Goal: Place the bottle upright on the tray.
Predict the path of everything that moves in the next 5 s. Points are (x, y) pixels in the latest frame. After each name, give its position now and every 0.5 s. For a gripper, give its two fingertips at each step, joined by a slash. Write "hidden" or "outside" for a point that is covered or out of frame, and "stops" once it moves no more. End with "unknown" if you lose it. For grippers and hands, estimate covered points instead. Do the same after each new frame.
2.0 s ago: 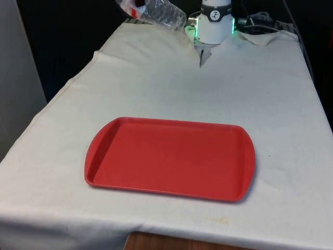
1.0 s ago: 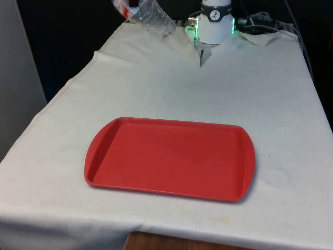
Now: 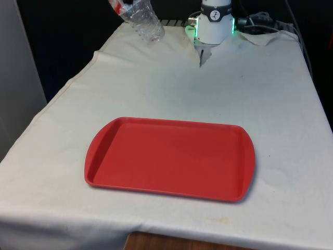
clear plastic bottle: (133, 9) (131, 9) (134, 10) (135, 14) (134, 17) (133, 21) (132, 24) (132, 30) (133, 37) (133, 43) (131, 49)
black two-finger gripper: (119, 1)/(127, 3) (118, 1)/(126, 2) (120, 1)/(129, 4) (121, 4)/(131, 7) (120, 8)/(131, 13) (119, 13)/(131, 17) (118, 15)/(130, 21) (118, 22)/(131, 27) (119, 29)/(133, 35) (120, 36)/(134, 42) (118, 43)/(133, 49)

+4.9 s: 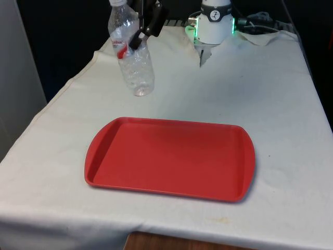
clear plastic bottle: (131, 48) (132, 53) (133, 59) (135, 68) (137, 78) (139, 84) (141, 86) (147, 91) (154, 99) (161, 106) (167, 113)
black two-finger gripper: (118, 42)/(133, 48) (119, 48)/(134, 54) (121, 56)/(136, 61) (123, 66)/(139, 72) (127, 76)/(142, 82) (130, 81)/(146, 87) (131, 83)/(147, 89) (137, 88)/(153, 94) (144, 95)/(160, 102) (151, 103)/(167, 109) (158, 110)/(174, 116)

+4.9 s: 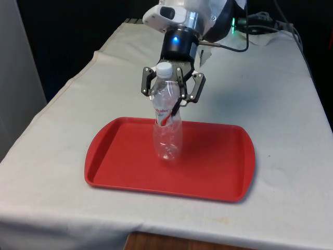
clear plastic bottle: (166, 112) (171, 118) (174, 121) (172, 123) (172, 124) (172, 125) (171, 128) (172, 130) stops
black two-finger gripper: (157, 109)/(173, 115) (162, 114)/(178, 120) (164, 118)/(181, 123) (162, 120)/(178, 126) (162, 121)/(177, 127) (162, 121)/(177, 127) (155, 122)/(187, 128) (152, 121)/(191, 126) (152, 118)/(194, 123) (159, 112)/(201, 117) (167, 99)/(210, 103)

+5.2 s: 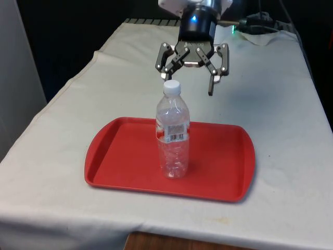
black two-finger gripper: (166, 92)/(210, 95) (162, 69)/(208, 72) (159, 50)/(207, 52) (154, 33)/(203, 35) (149, 16)/(199, 18) (148, 15)/(194, 17) (147, 17)/(190, 20) (143, 19)/(184, 23) (136, 20)/(177, 26) (129, 20)/(169, 30) (132, 21)/(170, 31)

